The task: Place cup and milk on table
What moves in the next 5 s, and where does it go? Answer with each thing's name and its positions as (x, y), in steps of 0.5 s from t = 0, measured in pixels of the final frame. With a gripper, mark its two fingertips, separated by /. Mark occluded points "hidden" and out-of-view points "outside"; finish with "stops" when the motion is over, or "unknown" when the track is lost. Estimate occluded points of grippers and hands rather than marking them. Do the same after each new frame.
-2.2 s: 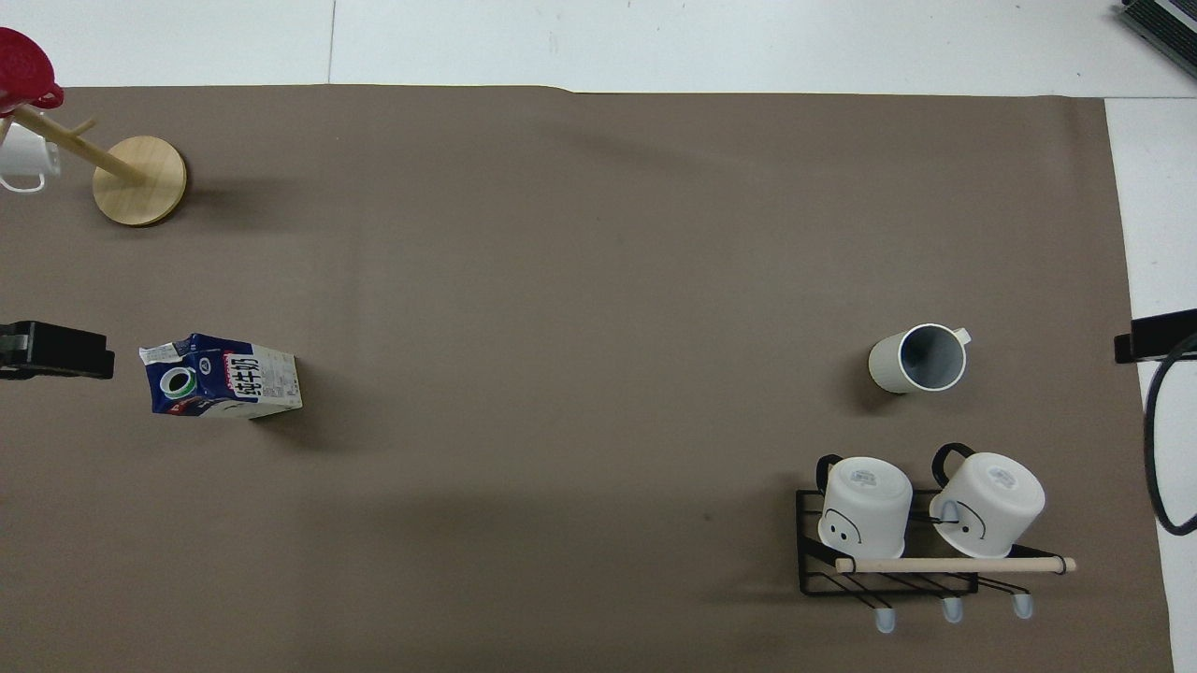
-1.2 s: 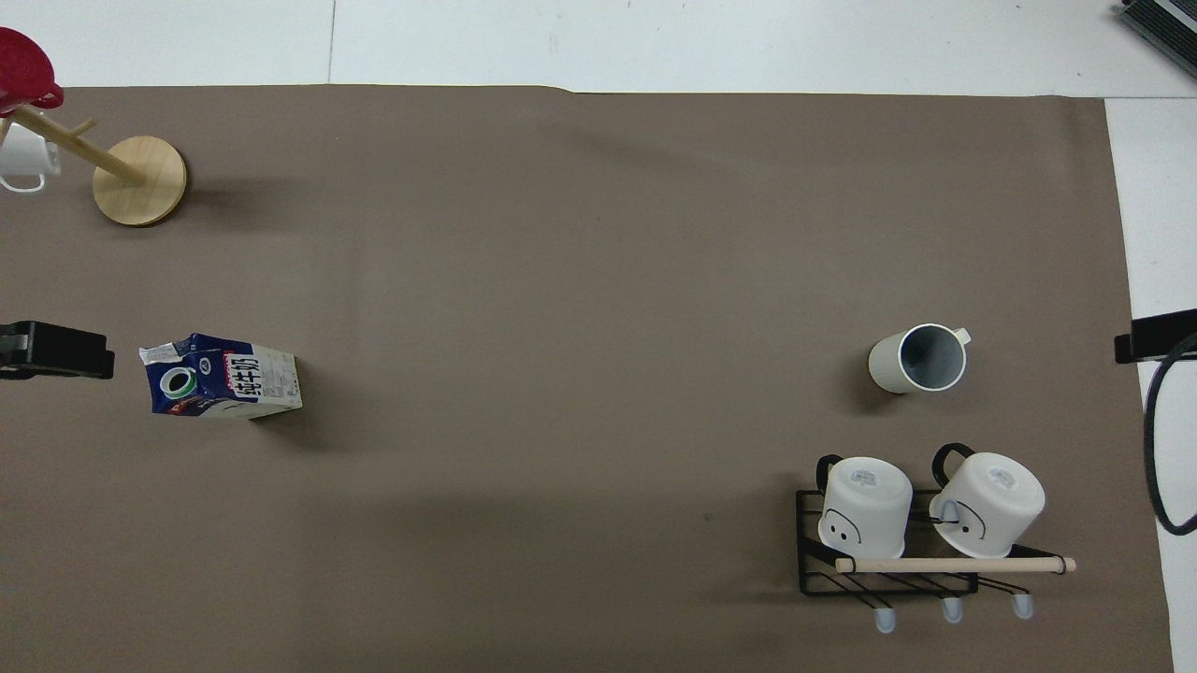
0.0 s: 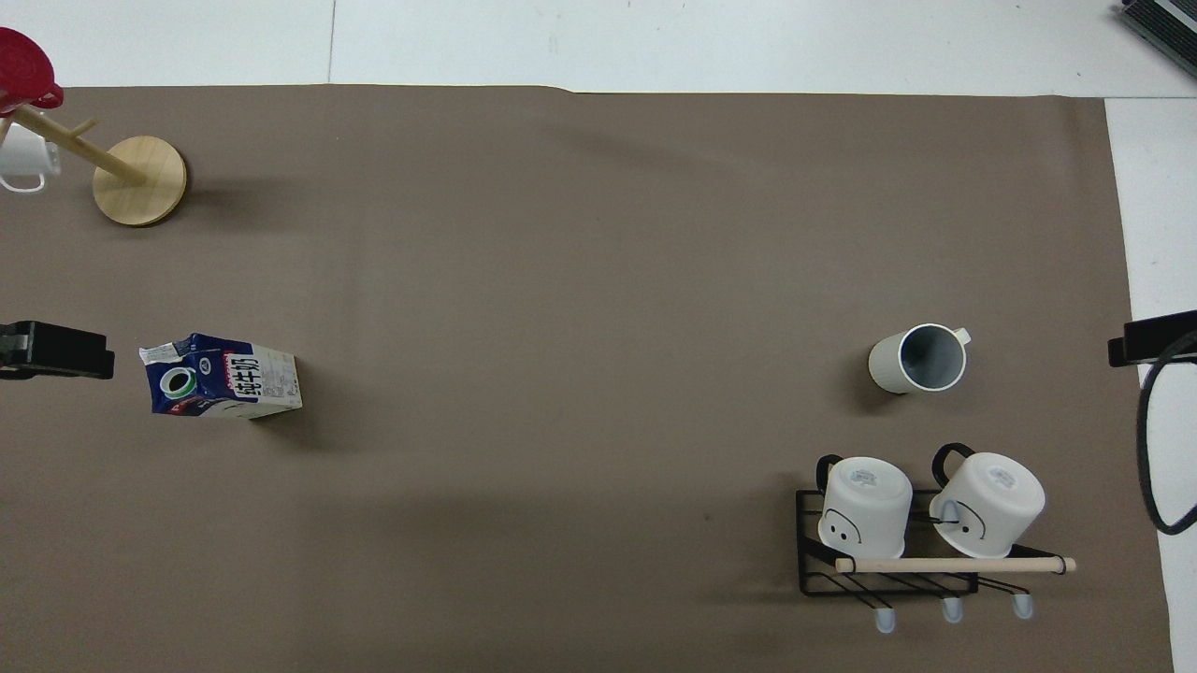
white cup with grey inside: (918, 359) (918, 359) (918, 359) (918, 359) (918, 359) (918, 359) (917, 355) (902, 347) (831, 330) hidden hidden
robot's left gripper: (98, 363)/outside (98, 363)/outside (98, 363)/outside (98, 363)/outside (98, 363)/outside (98, 363)/outside (98, 363)/outside (98, 363)/outside (98, 363)/outside (99, 363)/outside (147, 366)/(28, 372)
robot's right gripper: outside/(1119, 352) outside/(1091, 348) (1076, 337)/(982, 339) (966, 335)/(890, 336) (924, 351)/(855, 353) (921, 354)/(855, 356) (897, 356)/(872, 356) (880, 340)/(877, 340) (805, 317)/(802, 317) (692, 334)/(689, 334) (614, 367)/(611, 366)

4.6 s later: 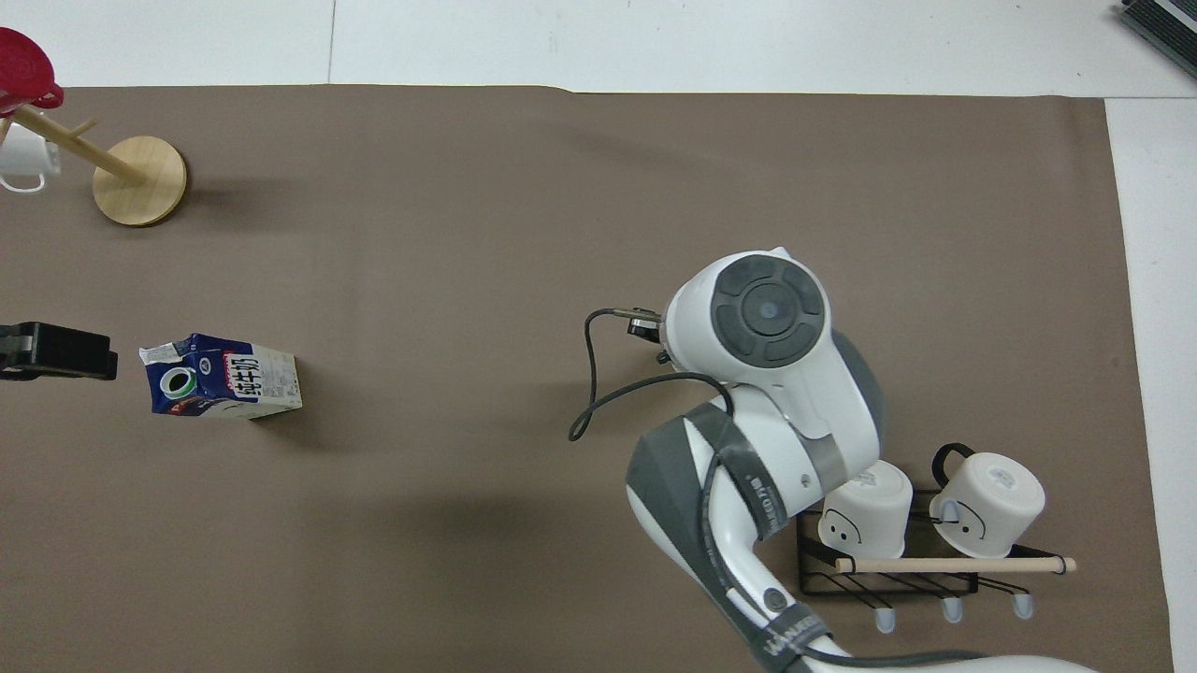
blue and white milk carton: (223, 378) (223, 378) (223, 378) (223, 378) (223, 378) (223, 378) (223, 378) (222, 377) (240, 373) (313, 374) (425, 384)
robot's left gripper: (106, 364)/outside (165, 366)/(49, 373) (236, 354)/(130, 366) (265, 353)/(168, 370) (217, 372)/(126, 387) (216, 372)/(129, 384) (220, 369)/(136, 379) (204, 373)/(155, 375) (199, 361)/(153, 364) (316, 368)/(273, 374) (428, 378)/(387, 383)
robot's right gripper: (662, 349)/(659, 348) (604, 367)/(602, 366) (600, 364)/(597, 363) (596, 365)/(593, 364) (606, 368)/(583, 361) (674, 345)/(599, 325) (793, 315)/(709, 299) (931, 326)/(837, 316) (1051, 344)/(954, 335) (1099, 348)/(1002, 334) (1195, 341)/(1086, 326)

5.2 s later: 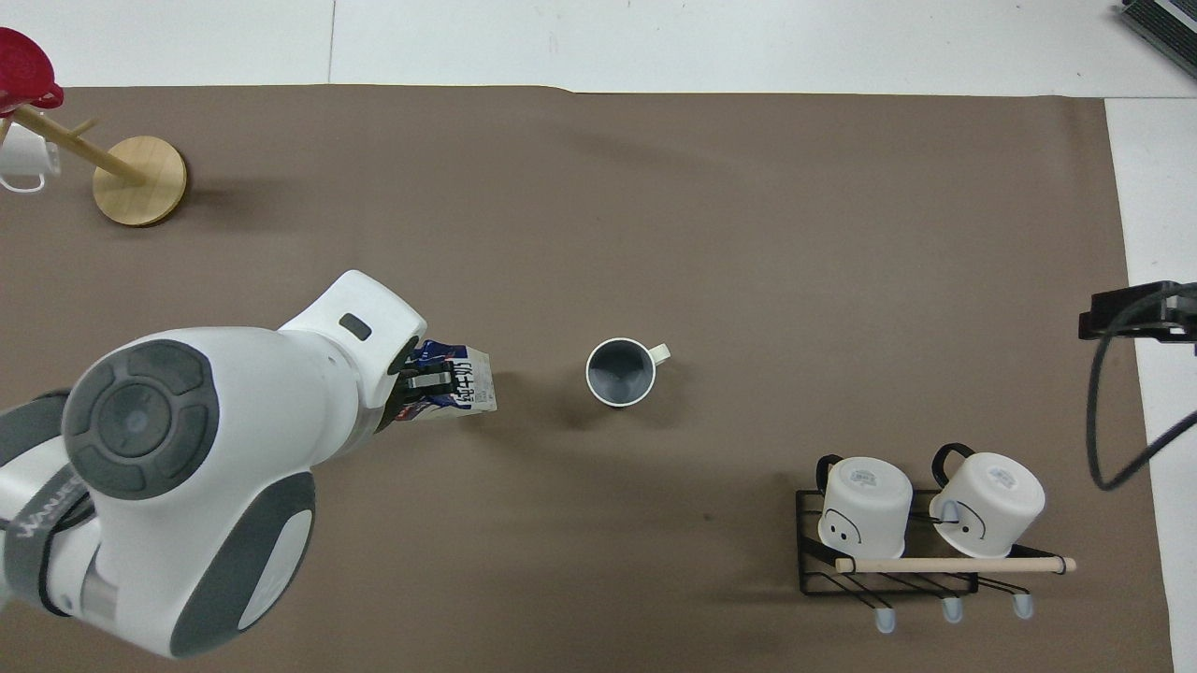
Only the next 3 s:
blue and white milk carton: (440, 380) (489, 376) (510, 383) stops
robot's left gripper: (455, 367)/(415, 373) (485, 371)/(446, 377) (508, 381)/(470, 388) (526, 381)/(479, 390) (538, 376)/(456, 391) (426, 407)/(324, 416) (190, 411)/(72, 408)
robot's right gripper: outside/(1126, 340) outside/(1120, 354) outside/(1109, 370) outside/(1110, 372) outside/(1111, 365) outside/(1121, 353) outside/(1141, 347)

